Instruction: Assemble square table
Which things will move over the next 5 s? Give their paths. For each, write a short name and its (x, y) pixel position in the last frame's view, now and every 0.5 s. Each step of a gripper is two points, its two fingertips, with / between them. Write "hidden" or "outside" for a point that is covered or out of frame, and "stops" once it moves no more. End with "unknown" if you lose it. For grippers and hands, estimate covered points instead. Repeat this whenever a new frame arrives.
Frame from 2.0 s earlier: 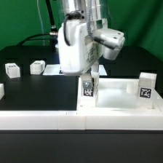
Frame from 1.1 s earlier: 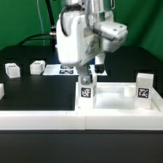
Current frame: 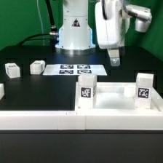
gripper: (120, 55)/(117, 64) (120, 56)/(117, 65) (105, 67)/(107, 79) (104, 68)/(107, 81) (102, 75)/(107, 91) (106, 77)/(110, 89) (106, 82)/(111, 94) (107, 86)/(112, 95) (108, 88)/(111, 93) (109, 90)/(109, 91) (109, 90)/(109, 91)

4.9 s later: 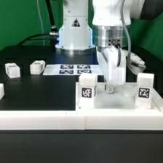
white square tabletop: (116, 100) (106, 98) (105, 97) (98, 94) (85, 89) (84, 87) (86, 85) (81, 85) (76, 84) (82, 85) (87, 87)
white table leg: (88, 92) (87, 91) (90, 90) (103, 89) (103, 84) (109, 79) (120, 73) (114, 69) (107, 67) (108, 67) (109, 67)
white table leg: (145, 91) (139, 87) (139, 85) (132, 77) (115, 70) (108, 66) (98, 63) (80, 61) hidden hidden (66, 67)
gripper: (109, 90)/(109, 91) (97, 88)/(97, 88) (92, 88)/(93, 88) (76, 88)/(78, 88) (56, 85)/(58, 85) (54, 86)/(56, 86) (57, 87)/(59, 87) (58, 90)/(60, 90) (63, 93)/(64, 92) (86, 100)/(86, 99) (85, 99)/(85, 99)

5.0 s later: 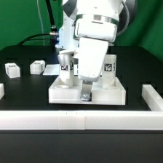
white square tabletop: (87, 87) (102, 91) (116, 95) (118, 99) stops
white table leg: (109, 67) (121, 70) (133, 72) (134, 74) stops
white table leg: (66, 67) (77, 69) (87, 72) (88, 74) stops
gripper: (85, 99)/(85, 99) (107, 102)/(106, 101) (117, 107)/(117, 107) (118, 108)/(117, 107) (119, 110)/(114, 105) (119, 110)/(114, 105) (100, 78)/(98, 77) (89, 78)/(98, 79) (55, 57)/(75, 61) (38, 51)/(68, 56) (20, 51)/(52, 53)

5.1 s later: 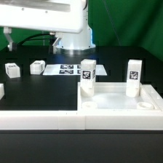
white table leg: (37, 67) (37, 67) (37, 67) (37, 67) (37, 67) (37, 67) (37, 67) (37, 67) (38, 67) (38, 66) (37, 64)
gripper: (15, 52)/(46, 54) (16, 56)/(46, 57) (23, 57)/(48, 57) (24, 59)/(48, 57) (27, 56)/(48, 56) (26, 58)/(46, 58) (26, 60)/(46, 60) (27, 65)/(45, 65) (28, 65)/(45, 66) (32, 65)/(41, 66) (32, 64)/(40, 65)

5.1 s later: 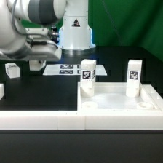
white table leg: (37, 63) (39, 53) (41, 52) (44, 47) (55, 43) (70, 41) (115, 52) (130, 61) (137, 68) (143, 75) (146, 81)
gripper: (31, 60)/(40, 60) (32, 52)/(41, 52) (39, 44)/(49, 44) (37, 42)/(49, 41) (63, 31)/(77, 31) (62, 32)/(76, 32) (117, 44)/(132, 43) (117, 47)/(133, 46) (131, 59)/(146, 58) (135, 66)/(150, 66) (137, 72)/(152, 72)

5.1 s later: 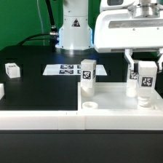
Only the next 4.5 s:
white table leg: (146, 83) (147, 85) (147, 88) (148, 90) (148, 90) (148, 90) (148, 90) (148, 90) (148, 89) (149, 89)
gripper: (139, 72)/(154, 72) (141, 75)/(155, 75) (141, 79)/(156, 79) (133, 79)/outside (132, 79)/outside (134, 74)/outside (126, 73)/(160, 74) (127, 76)/(162, 79) (136, 82)/outside (145, 82)/(159, 85)

